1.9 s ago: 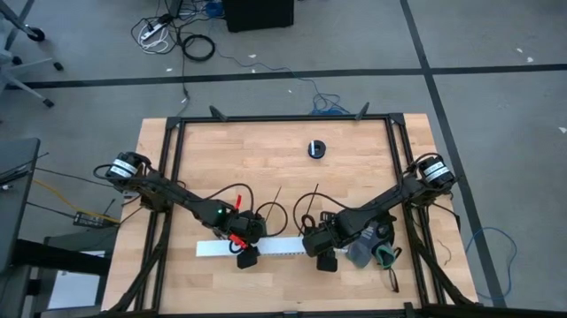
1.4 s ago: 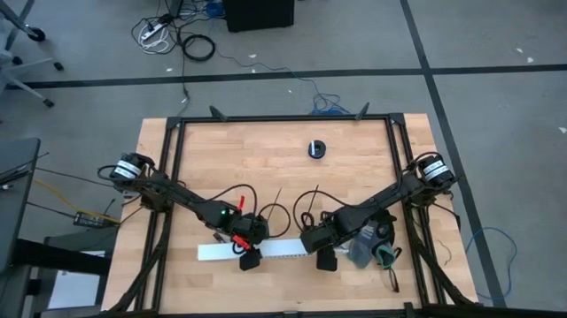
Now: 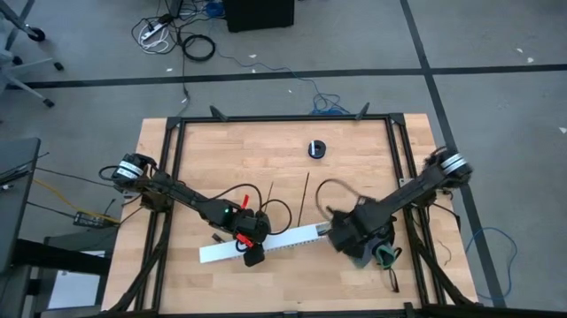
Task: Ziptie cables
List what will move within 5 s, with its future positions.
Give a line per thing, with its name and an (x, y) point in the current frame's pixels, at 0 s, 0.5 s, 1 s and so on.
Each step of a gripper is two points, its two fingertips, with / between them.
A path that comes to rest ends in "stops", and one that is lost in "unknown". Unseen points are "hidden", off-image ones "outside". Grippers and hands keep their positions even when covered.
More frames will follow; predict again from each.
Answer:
robot's left gripper: (257, 239)/(260, 252) (260, 239)/(263, 251) (262, 238)/(266, 251) (265, 238)/(269, 250) (265, 238)/(270, 249) (265, 238)/(269, 250) (265, 238)/(269, 251) (265, 239)/(269, 251) (269, 240)/(274, 251) (273, 236)/(278, 247) (273, 235)/(278, 246)
robot's right gripper: (357, 234)/(361, 219) (349, 239)/(354, 235) (357, 228)/(357, 228) (351, 231)/(351, 231) (354, 232)/(354, 232) (347, 227)/(347, 227) (351, 228)/(351, 228) (351, 231)/(351, 231) (348, 229)/(348, 229) (345, 223)/(345, 223) (344, 222)/(344, 222)

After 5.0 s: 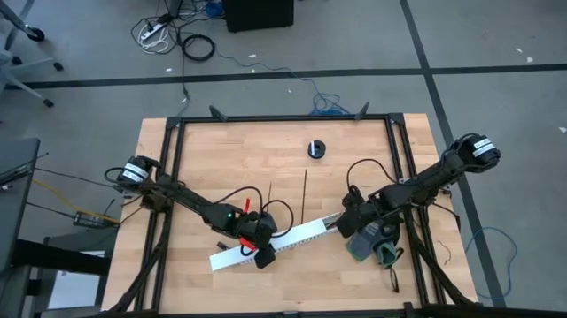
white slotted cable duct with wires and zip ties: (277, 241) (276, 234) (276, 234) (275, 235) (275, 235) (275, 235) (276, 235) (276, 235) (276, 235) (275, 231) (275, 228)
robot's left gripper: (273, 235)/(278, 246) (267, 233)/(273, 244) (265, 236)/(273, 246) (265, 236)/(273, 246) (265, 235)/(273, 244) (266, 234)/(274, 244) (267, 234)/(275, 244) (267, 234)/(275, 244) (268, 234)/(275, 244) (271, 231)/(279, 241) (266, 224)/(274, 235)
robot's right gripper: (344, 222)/(344, 222) (340, 209)/(340, 209) (349, 194)/(349, 194) (336, 188)/(336, 188) (316, 184)/(316, 183) (321, 192)/(321, 192) (331, 188)/(331, 188) (336, 186)/(336, 186) (330, 189)/(330, 189) (328, 192)/(328, 192) (330, 185)/(330, 185)

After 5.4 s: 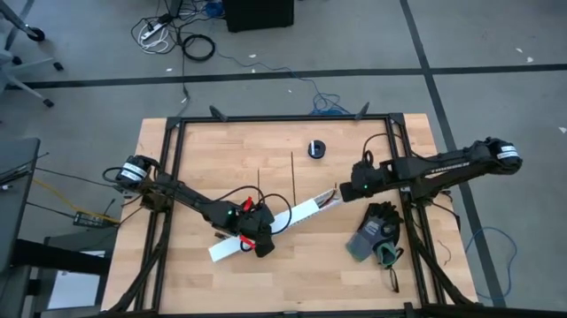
robot's right gripper: (350, 192)/(350, 192) (345, 205)/(345, 205) (339, 209)/(339, 209) (338, 210)/(338, 210) (328, 219)/(328, 219) (326, 220)/(325, 219) (327, 229)/(325, 217) stops

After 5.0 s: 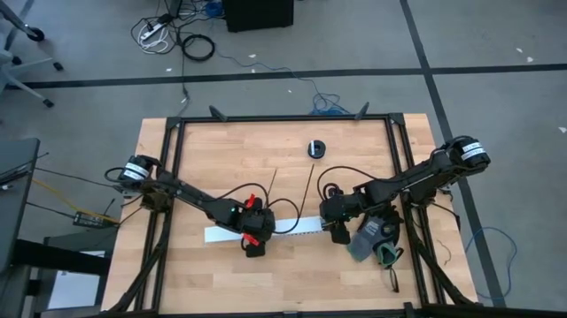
white slotted cable duct with wires and zip ties: (276, 228) (276, 230) (276, 233) (276, 233) (282, 234) stops
robot's left gripper: (266, 223)/(267, 237) (267, 226)/(268, 240) (268, 229)/(269, 243) (267, 229)/(268, 243) (274, 228)/(275, 242) (275, 230)/(277, 244) (273, 232)/(274, 251) (276, 228)/(279, 244) (284, 214)/(285, 218) (300, 213)/(300, 213) (300, 225)/(300, 225)
robot's right gripper: (323, 229)/(322, 216) (323, 230)/(322, 218) (322, 230)/(322, 219) (325, 228)/(326, 215) (335, 227)/(336, 216) (332, 226)/(335, 216) (332, 223)/(336, 214) (350, 220)/(352, 211) (357, 217)/(358, 213) (356, 219)/(356, 219) (350, 224)/(350, 224)

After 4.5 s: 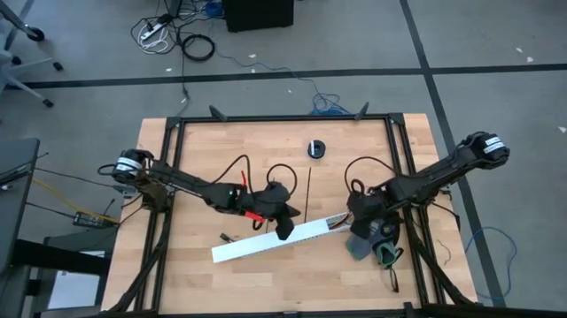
white slotted cable duct with wires and zip ties: (281, 238) (281, 238) (281, 238) (281, 241) (280, 246) (279, 251) stops
robot's left gripper: (300, 213)/(300, 213) (300, 225)/(300, 225) (300, 229)/(300, 229) (300, 235)/(300, 235) (307, 242)/(307, 242) (307, 237)/(307, 237) (307, 237)/(307, 237) (307, 238)/(307, 238) (310, 237)/(310, 237) (313, 236)/(313, 236) (316, 229)/(316, 229)
robot's right gripper: (356, 219)/(356, 219) (350, 224)/(350, 224) (350, 225)/(350, 225) (347, 228)/(347, 228) (337, 233)/(337, 233) (343, 224)/(343, 224) (345, 226)/(345, 226) (341, 229)/(341, 229) (340, 229)/(340, 229) (340, 229)/(340, 229) (338, 220)/(338, 220)

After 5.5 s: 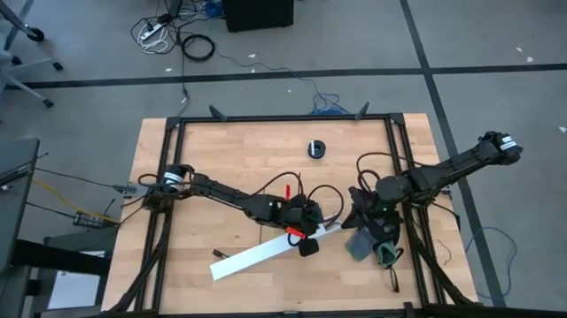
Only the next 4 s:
robot's left gripper: (319, 226)/(319, 226) (311, 232)/(311, 232) (308, 235)/(308, 235) stops
robot's right gripper: (342, 228)/(342, 228) (339, 237)/(334, 225) (329, 238)/(322, 221) (327, 236)/(321, 219) stops

